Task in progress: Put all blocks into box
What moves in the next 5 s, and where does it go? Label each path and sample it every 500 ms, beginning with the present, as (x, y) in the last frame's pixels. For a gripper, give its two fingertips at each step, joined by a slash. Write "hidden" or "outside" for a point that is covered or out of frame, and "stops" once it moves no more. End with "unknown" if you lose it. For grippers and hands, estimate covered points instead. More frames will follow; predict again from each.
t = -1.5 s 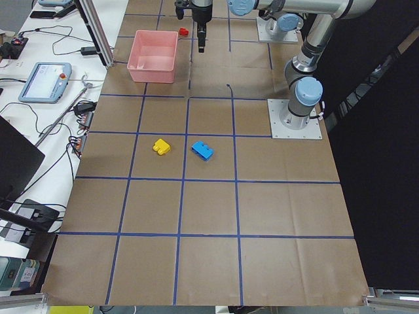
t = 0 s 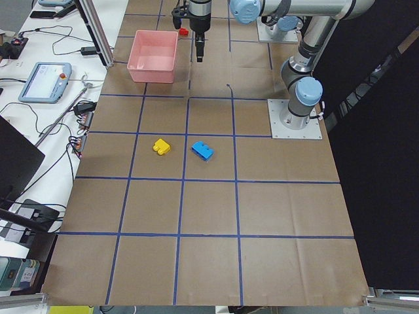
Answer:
blue block: (202, 150) (202, 150) (202, 150) (202, 150) (202, 150) (202, 150) (202, 150) (202, 150) (202, 152) (189, 126) (175, 99)
robot's left gripper: (200, 63)/(200, 48) (200, 92)/(204, 76) (201, 120)/(211, 104) (193, 146)/(206, 132) (196, 154)/(208, 142) (196, 155)/(209, 145) (195, 155)/(209, 146) (196, 155)/(209, 147) (196, 155)/(206, 149) (191, 148)/(201, 143) (175, 113)/(186, 107)
robot's right gripper: outside outside outside outside (199, 6)/outside (202, 10)/(205, 3) (203, 13)/(206, 6) (204, 13)/(207, 8) (204, 12)/(206, 7) outside outside

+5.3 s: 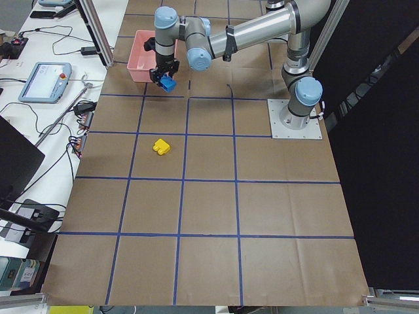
blue block: (166, 82) (160, 65) (157, 56) (159, 63) (161, 67) hidden hidden hidden (161, 67) stops
green block: hidden hidden hidden hidden hidden (169, 18) (165, 25) (160, 35) (155, 46) (153, 50) (153, 50)
robot's left gripper: (160, 87)/(170, 82) (145, 62)/(154, 57) (153, 59)/(161, 55) (152, 60)/(163, 54) (153, 71)/(164, 62) (155, 89)/(166, 78) (163, 116)/(174, 102) (166, 137)/(176, 122) (160, 145)/(171, 132) (160, 151)/(172, 138) (157, 153)/(169, 141)
robot's right gripper: outside outside outside outside outside (174, 14)/(177, 8) (161, 41)/(164, 34) (154, 44)/(157, 36) (158, 28)/(162, 19) (173, 13)/(176, 3) (182, 21)/(186, 12)

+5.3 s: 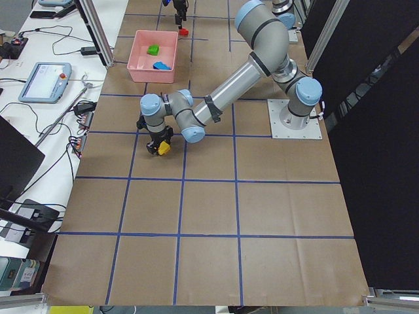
yellow block: (162, 148) (160, 135) (159, 123) (155, 102) (148, 72) (148, 59) hidden hidden hidden hidden hidden
red block: (184, 31) (184, 31) (184, 31) (184, 31) (184, 31) hidden hidden hidden hidden hidden (172, 59)
robot's left gripper: (158, 154)/(169, 143) (160, 152)/(168, 145) (160, 140)/(167, 132) (153, 108)/(159, 101) (144, 76)/(149, 69) (150, 65)/(153, 58) (156, 64)/(161, 54) (167, 65)/(170, 53) (180, 53)/(182, 41) (182, 47)/(184, 35) (186, 46)/(188, 33)
robot's right gripper: (182, 31)/(186, 23) (183, 38)/(188, 30) (185, 39)/(189, 31) (185, 39)/(188, 34) (185, 38)/(187, 35) (180, 31)/(182, 28) (176, 15)/(178, 12) (173, 11)/(175, 8) (162, 28)/(163, 24) (161, 45)/(162, 42) (160, 48)/(163, 40)

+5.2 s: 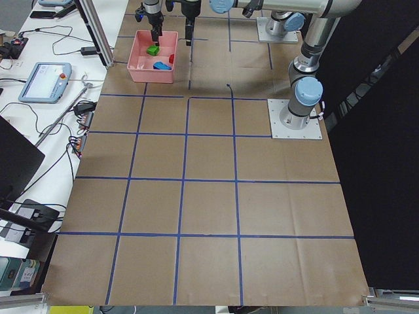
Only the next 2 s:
robot's right gripper: (159, 47)/(162, 38) (164, 31)/(167, 22) (185, 3)/outside outside outside

